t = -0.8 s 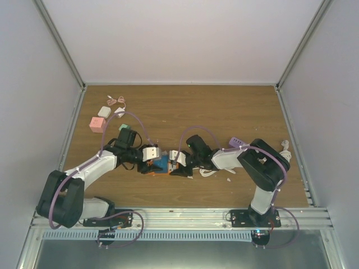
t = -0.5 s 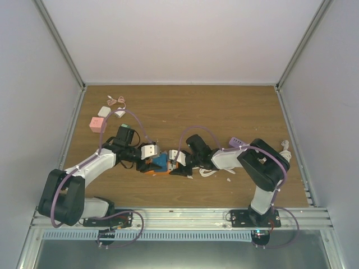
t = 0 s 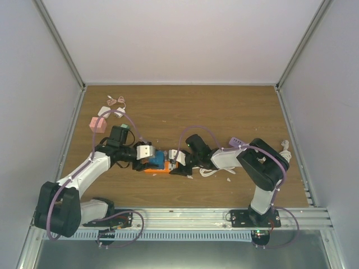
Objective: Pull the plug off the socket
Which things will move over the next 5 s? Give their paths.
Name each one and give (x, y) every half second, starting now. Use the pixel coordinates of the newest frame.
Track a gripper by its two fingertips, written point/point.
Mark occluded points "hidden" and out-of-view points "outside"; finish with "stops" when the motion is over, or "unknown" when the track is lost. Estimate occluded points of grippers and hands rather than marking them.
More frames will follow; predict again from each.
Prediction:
blue cube plug adapter: (156, 160) (136, 142) (117, 142) (112, 143) (110, 142) (107, 141) stops
orange power strip: (162, 167) (162, 166) (163, 165) (163, 164) (163, 164) (163, 164) (166, 164) (182, 164) (196, 164) (204, 164) (204, 164)
robot's left gripper: (157, 152)/(157, 165) (134, 135)/(139, 145) (113, 136)/(119, 142) (107, 139)/(113, 143) (103, 140)/(113, 144) (98, 137)/(111, 142) (89, 122)/(104, 131) (108, 120)/(121, 132) (123, 121)/(136, 134) (132, 124)/(144, 138) (127, 108)/(142, 121)
robot's right gripper: (171, 172)/(171, 163) (172, 171)/(172, 161) (172, 170)/(172, 160) (173, 169)/(172, 160) (175, 172)/(174, 160) (182, 171)/(181, 156) (200, 176)/(199, 164) (218, 174)/(219, 166) (234, 177)/(236, 169) (238, 171)/(242, 158) (234, 141)/(240, 126)

